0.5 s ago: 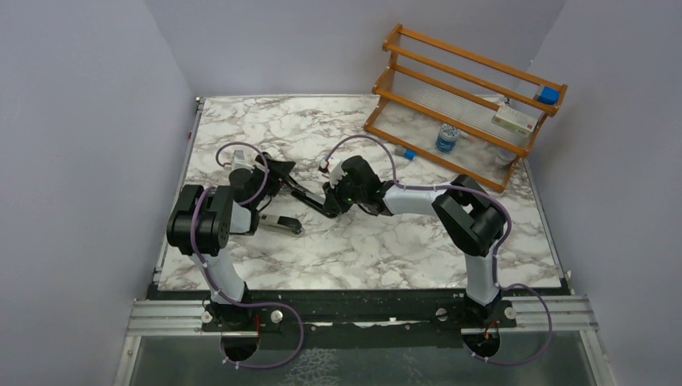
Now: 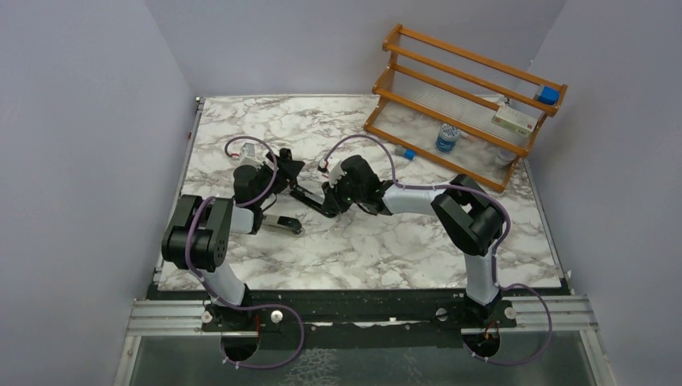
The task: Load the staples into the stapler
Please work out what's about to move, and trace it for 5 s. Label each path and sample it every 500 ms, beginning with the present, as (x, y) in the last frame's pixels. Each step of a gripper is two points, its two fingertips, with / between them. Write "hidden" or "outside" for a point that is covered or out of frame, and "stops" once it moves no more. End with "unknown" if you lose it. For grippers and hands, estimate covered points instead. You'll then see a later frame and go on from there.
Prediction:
robot's left gripper: (292, 171)/(304, 162) (292, 173)/(308, 163) (290, 173)/(308, 164) (289, 176)/(311, 170) (287, 182)/(312, 179) (282, 175)/(308, 172) (272, 166)/(299, 161) (262, 181)/(286, 170) (271, 188)/(294, 178) (276, 194)/(293, 186) (278, 197)/(294, 189)
robot's right gripper: (323, 208)/(325, 205) (321, 208)/(323, 206) (320, 209)/(322, 207) (319, 210)/(321, 207) (319, 210)/(320, 207) (318, 210)/(320, 207) (317, 210)/(320, 207) (326, 221)/(333, 210) (326, 207)/(332, 201) (315, 195)/(316, 194) (319, 218)/(319, 218)

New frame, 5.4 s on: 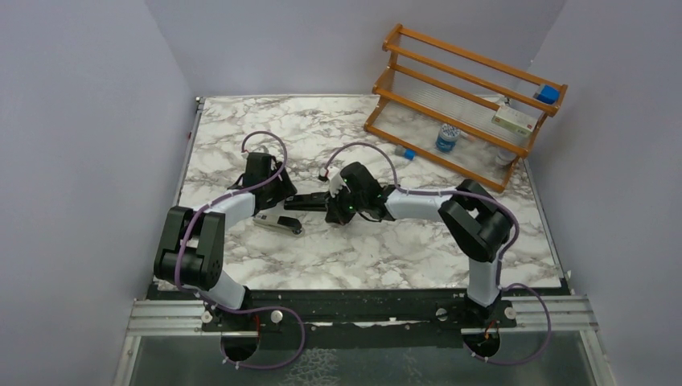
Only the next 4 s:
black stapler: (309, 202) (313, 204) (320, 211) (326, 218) stops
robot's left gripper: (278, 197)/(295, 189) (290, 201)/(308, 195) (303, 211)/(319, 206) (318, 213)/(333, 208) (309, 212)/(326, 207) (308, 211)/(325, 206) (304, 206)/(322, 201) (264, 140)/(297, 136) (223, 176)/(257, 164)
robot's right gripper: (326, 219)/(326, 219) (331, 193)/(345, 187) (347, 203)/(361, 209) (344, 204)/(356, 211) (341, 208)/(352, 211) (337, 201)/(345, 202) (344, 199)/(355, 199) (363, 178)/(388, 160) (395, 192)/(424, 181)

